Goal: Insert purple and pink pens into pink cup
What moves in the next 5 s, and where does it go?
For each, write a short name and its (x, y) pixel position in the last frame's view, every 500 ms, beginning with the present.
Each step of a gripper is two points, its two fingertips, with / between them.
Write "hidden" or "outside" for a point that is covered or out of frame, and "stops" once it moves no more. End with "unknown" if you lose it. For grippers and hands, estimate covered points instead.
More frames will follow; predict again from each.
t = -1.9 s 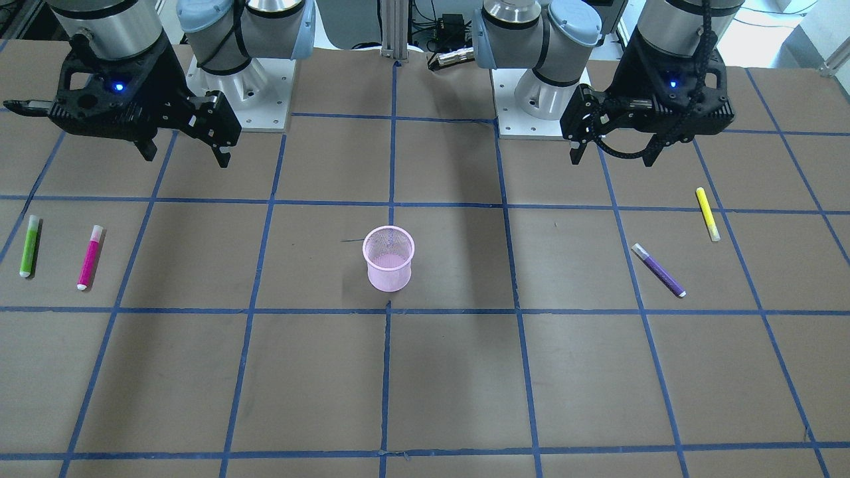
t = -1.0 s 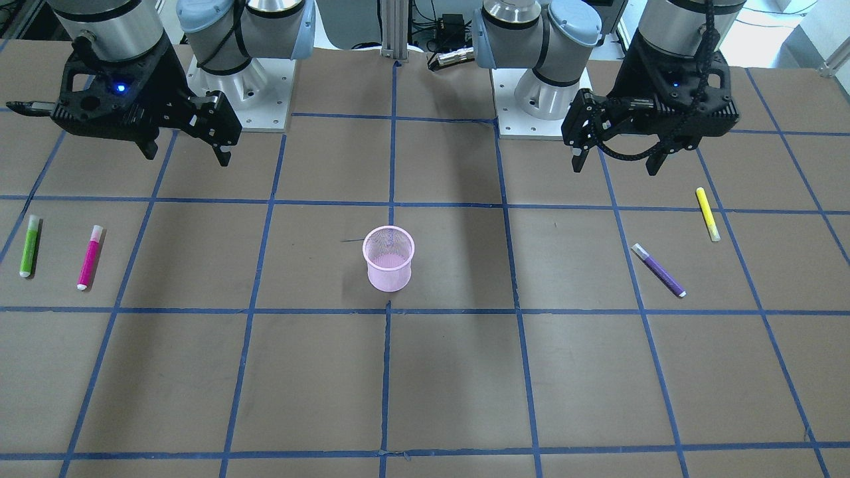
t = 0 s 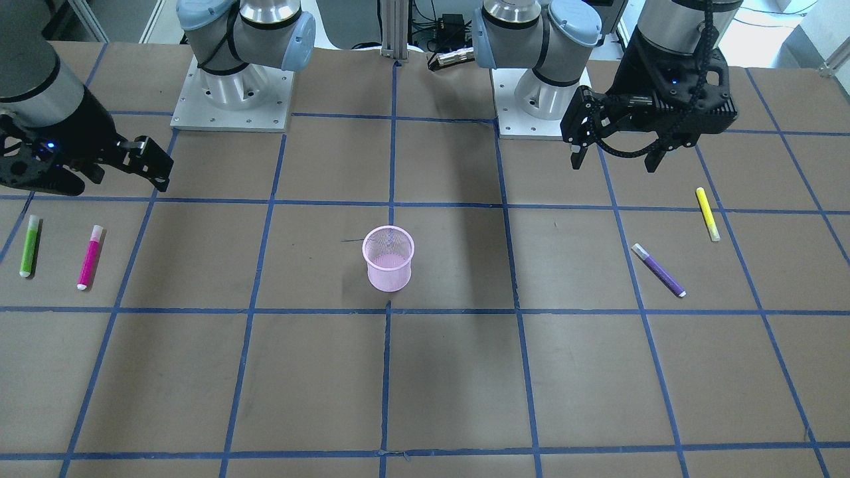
pink pen: (90, 258) (90, 258) (90, 258) (90, 258) (90, 258) (81, 256) (71, 255) (60, 254) (118, 278) (264, 279) (339, 272)
robot's left gripper: (644, 168)/(577, 165) (643, 167)/(576, 164) (643, 167)/(576, 163) (643, 167)/(576, 163) (641, 167)/(574, 163) (636, 173)/(572, 171) (676, 188)/(619, 194) (724, 217)/(687, 235) (715, 258)/(690, 280) (704, 274)/(682, 297) (695, 278)/(674, 300)
robot's right gripper: (164, 187)/(104, 180) (119, 216)/(61, 211) (81, 243)/(26, 245) (87, 269)/(38, 272) (99, 275)/(57, 278) (97, 276)/(71, 277) (86, 272)/(77, 273) (60, 269)/(50, 269) (103, 310)/(91, 312) (268, 311)/(255, 314) (368, 279)/(357, 283)

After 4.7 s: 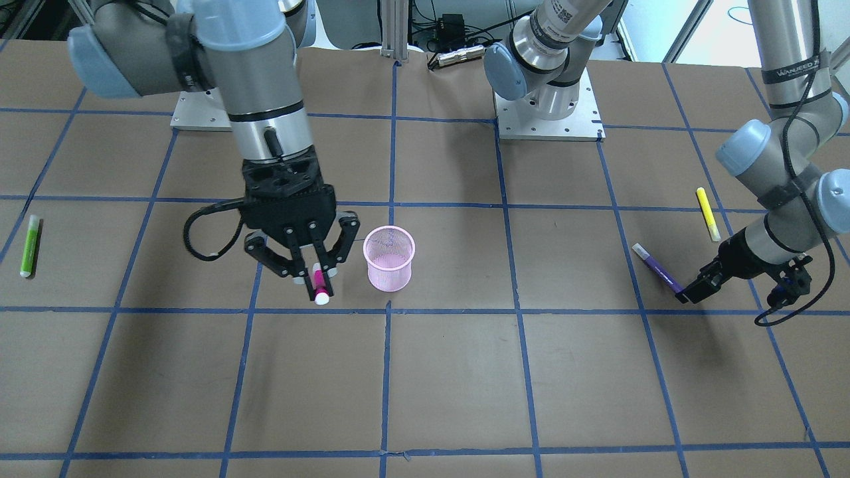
pink pen: (319, 279) (351, 268) (374, 260) (382, 258) (389, 257) (393, 258) (390, 262) stops
purple pen: (659, 270) (659, 270) (660, 269) (665, 268) (669, 266) (671, 263) (668, 255) (618, 242) (544, 225) (485, 216) (445, 216)
robot's left gripper: (701, 276)/(678, 299) (692, 279)/(672, 300) (683, 283)/(671, 296) (676, 288)/(671, 292) (685, 288)/(681, 292) (697, 281)/(692, 286) (698, 275)/(692, 279) (656, 266)/(649, 269) (573, 245)/(563, 247) (482, 217)/(471, 217) (447, 218)/(435, 218)
robot's right gripper: (326, 295)/(313, 298) (373, 276)/(362, 279) (385, 269)/(374, 272) (390, 265)/(380, 268) (399, 267)/(389, 270) (410, 266)/(389, 271) (408, 262)/(353, 274) (303, 254)/(238, 256) (227, 224)/(163, 217) (221, 210)/(158, 202) (212, 210)/(148, 199)

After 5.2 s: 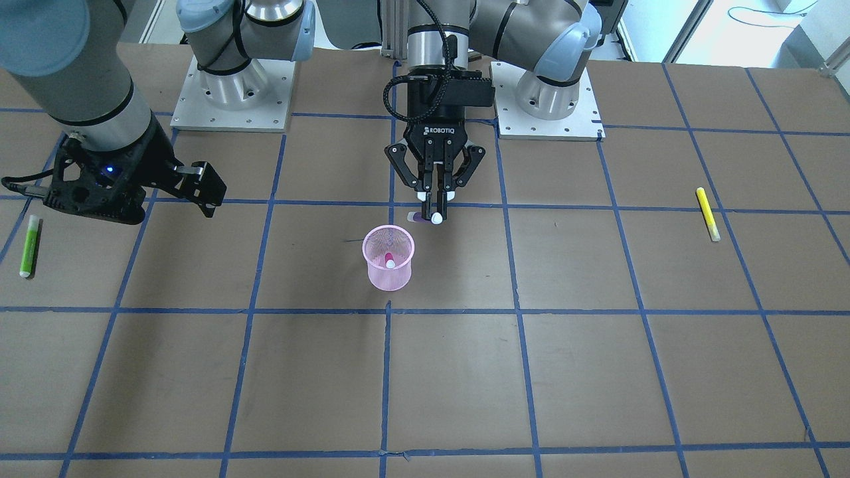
purple pen: (425, 216) (413, 238) (407, 250) (404, 257) (402, 256) stops
robot's left gripper: (440, 220)/(429, 220) (427, 239)/(416, 240) (419, 258)/(409, 259) (417, 261)/(407, 262) (419, 262)/(409, 263) (435, 263)/(405, 267) (452, 255)/(398, 262) (489, 254)/(431, 267) (576, 223)/(514, 227) (614, 184)/(551, 185) (622, 178)/(557, 180)
robot's right gripper: (210, 211)/(146, 200) (214, 210)/(151, 199) (215, 210)/(152, 199) (214, 207)/(151, 196) (214, 206)/(151, 195) (214, 204)/(151, 193) (215, 192)/(151, 182) (219, 186)/(154, 177) (238, 180)/(174, 175) stops

